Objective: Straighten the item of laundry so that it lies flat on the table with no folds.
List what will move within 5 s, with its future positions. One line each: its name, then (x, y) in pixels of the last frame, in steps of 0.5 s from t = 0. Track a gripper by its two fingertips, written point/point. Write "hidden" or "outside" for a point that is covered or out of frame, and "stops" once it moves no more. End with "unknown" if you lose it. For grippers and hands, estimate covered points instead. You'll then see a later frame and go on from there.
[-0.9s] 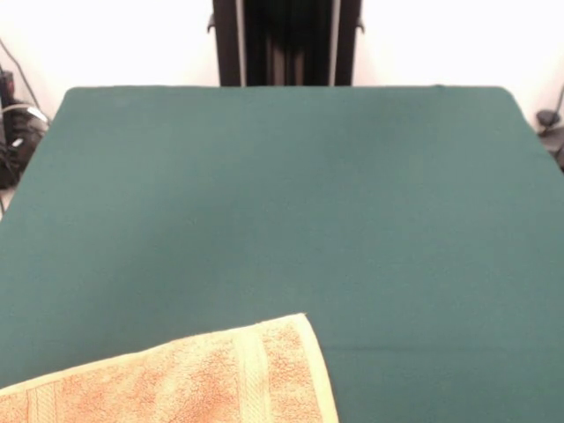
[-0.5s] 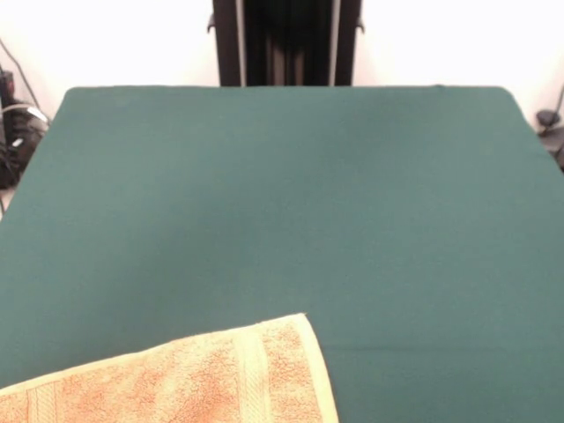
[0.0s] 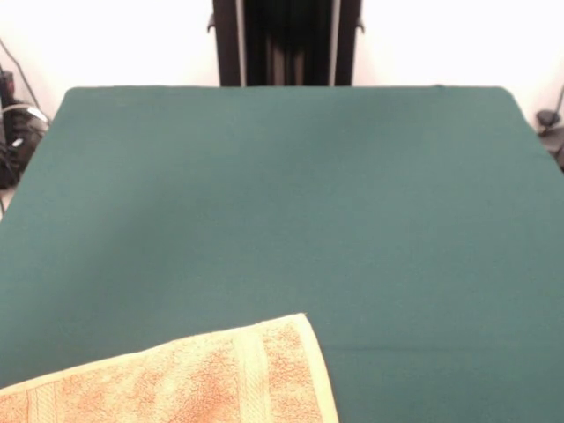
gripper: outside outside outside outside outside outside (2, 259)/(2, 259) (83, 238)/(83, 238) (136, 219)/(136, 219) (186, 207)/(186, 207) (278, 197)/(278, 197)

